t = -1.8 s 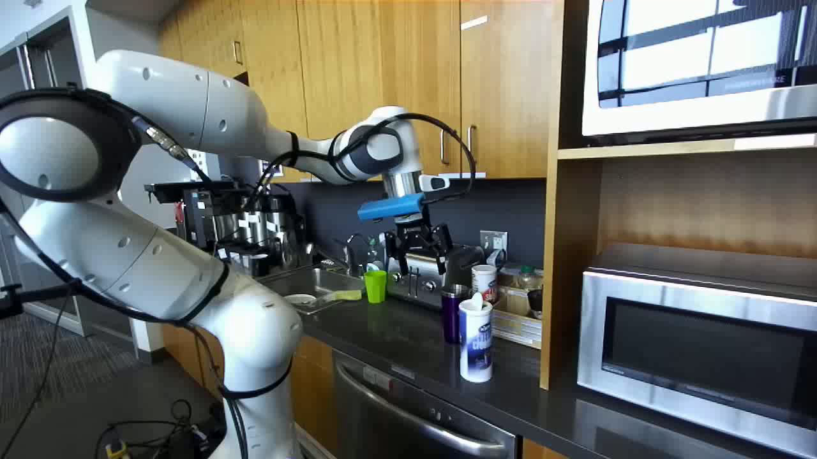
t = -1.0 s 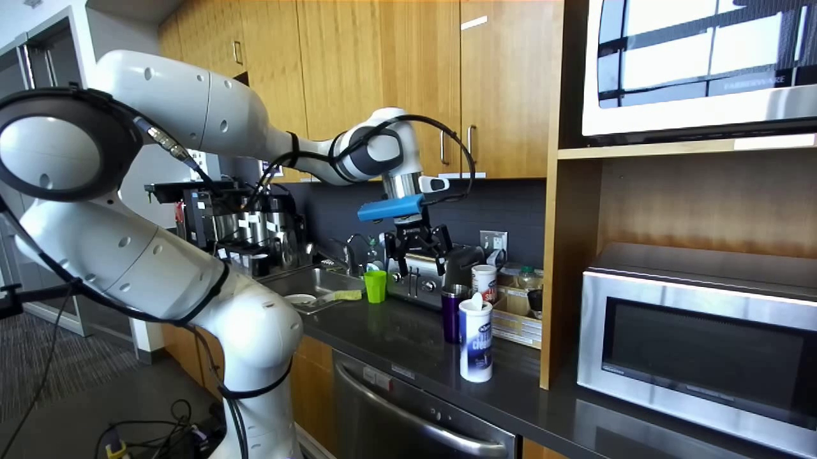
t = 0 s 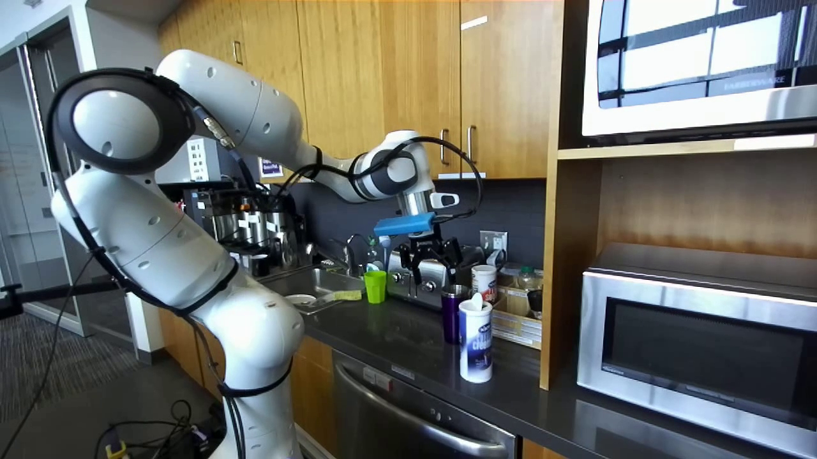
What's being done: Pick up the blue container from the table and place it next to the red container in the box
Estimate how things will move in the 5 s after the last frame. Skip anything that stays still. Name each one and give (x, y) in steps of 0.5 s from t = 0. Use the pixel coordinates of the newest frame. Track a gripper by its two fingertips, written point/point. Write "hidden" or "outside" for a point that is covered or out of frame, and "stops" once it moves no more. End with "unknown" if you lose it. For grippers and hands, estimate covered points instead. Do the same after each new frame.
gripper: (453, 284)/(421, 284) (461, 288)/(429, 287) (473, 287)/(439, 286) (478, 291)/(443, 289) (481, 296)/(446, 294) (486, 301)/(451, 298) (491, 303)/(455, 301) (494, 306)/(458, 303) (494, 309)/(458, 307) stops

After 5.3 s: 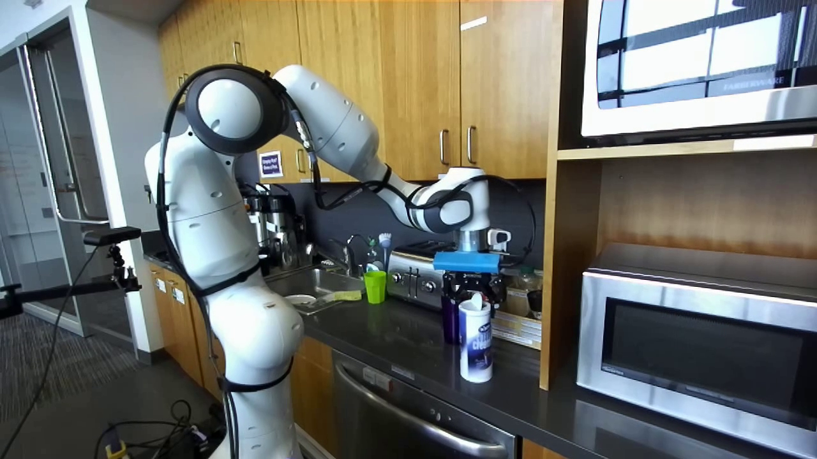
blue and white container: (476, 340) (475, 339) (474, 337) (475, 329) (479, 317) (482, 306) (486, 295) (489, 284) (493, 281) (497, 278) (501, 276)
gripper: (492, 316)/(461, 313) (493, 316)/(461, 313) (490, 313)/(459, 311) (491, 305)/(460, 304) (493, 293)/(463, 294) (497, 277)/(468, 279) (499, 267)/(470, 271) (500, 261)/(472, 265) (503, 258)/(476, 262) (506, 255)/(479, 261) (510, 254)/(484, 259)

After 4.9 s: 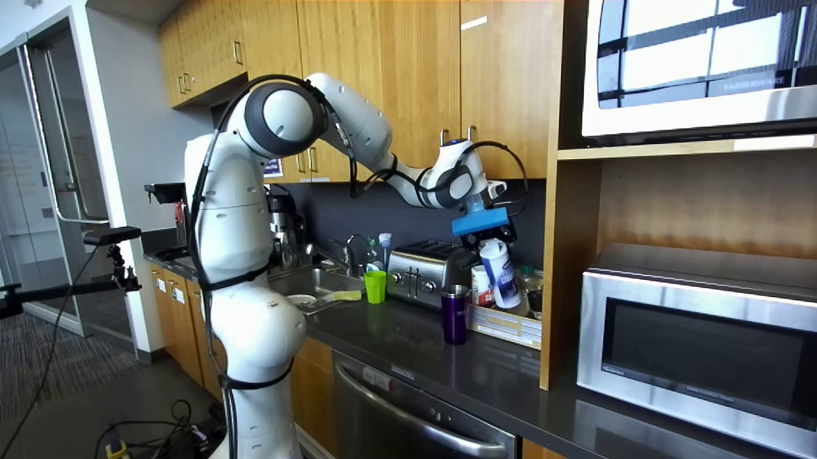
blue and white container: (500, 275) (504, 279) (508, 281) (508, 284) (506, 286) (505, 288) (505, 288) (505, 289) stops
gripper: (509, 253)/(482, 259) (514, 256)/(488, 261) (515, 259)/(489, 264) (517, 262)/(490, 267) (515, 265)/(489, 269) (514, 266)/(488, 270) (513, 266)/(487, 270) (515, 268)/(488, 270) (517, 270)/(490, 272) stops

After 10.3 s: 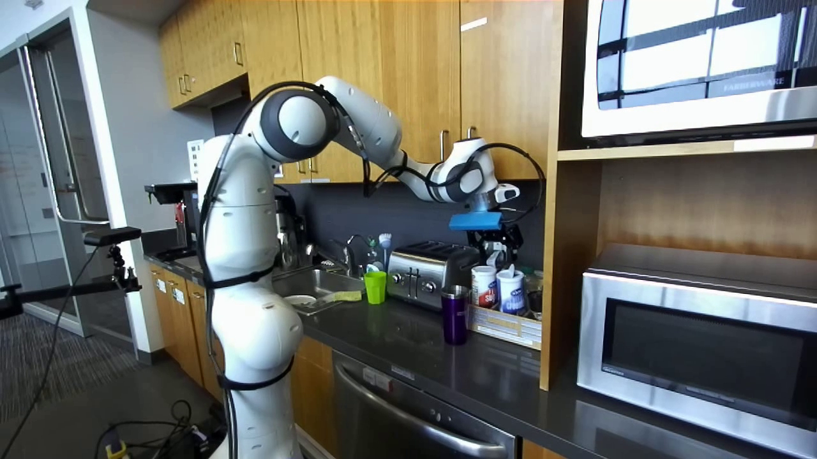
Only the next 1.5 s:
gripper: (513, 259)/(485, 258) (480, 264)/(451, 260) (447, 274)/(417, 269) (429, 286)/(398, 279)

